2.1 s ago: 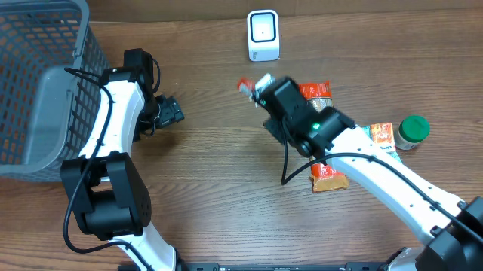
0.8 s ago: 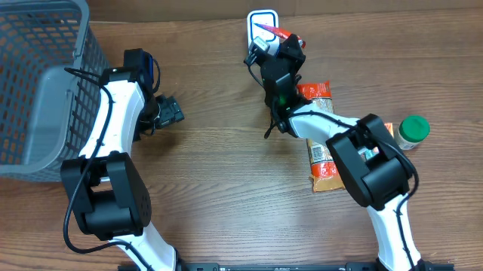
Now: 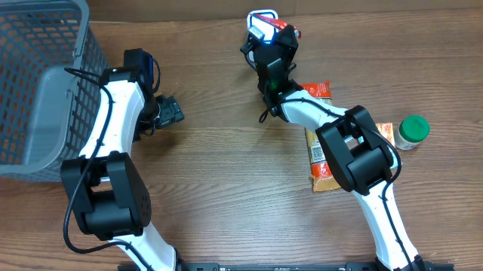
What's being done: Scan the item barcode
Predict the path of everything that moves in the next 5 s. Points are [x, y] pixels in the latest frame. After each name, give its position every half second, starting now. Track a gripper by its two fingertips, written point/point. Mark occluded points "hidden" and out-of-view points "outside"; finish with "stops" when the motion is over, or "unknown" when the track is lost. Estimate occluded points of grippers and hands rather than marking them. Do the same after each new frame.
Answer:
red stick sachet: [277, 24] [278, 33] [281, 31] [302, 31] [329, 100] [326, 125] stops
robot's right gripper: [291, 29]/[291, 29] [292, 38]/[292, 38] [293, 36]/[293, 36] [332, 50]/[332, 50] [334, 119]/[334, 119] [329, 138]/[331, 138] [315, 137]/[345, 137] [316, 126]/[353, 128] stops

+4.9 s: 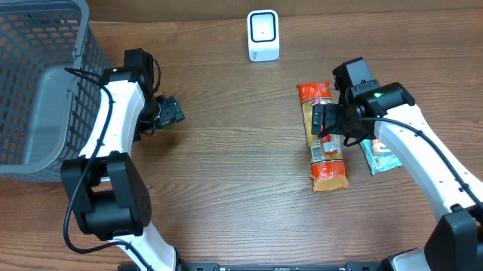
robot's left gripper: [144, 138]/[176, 122] [155, 120]/[191, 107] [116, 124]/[162, 106] [110, 143]/[157, 125] [123, 189]/[164, 172] [121, 169]/[160, 158] [104, 152]/[149, 157] [126, 149]/[165, 152] [153, 161]/[186, 155] stops

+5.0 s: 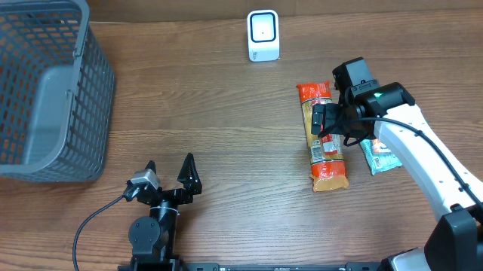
robot's right gripper: [316, 126]/[353, 128] [316, 126]/[353, 128] [316, 126]/[353, 128] [316, 126]/[353, 128] [316, 126]/[353, 128] [337, 110]/[380, 112] [380, 124]/[433, 122] [426, 139]/outside [438, 161]/outside [386, 149]/[432, 139] [355, 157]/[394, 150]

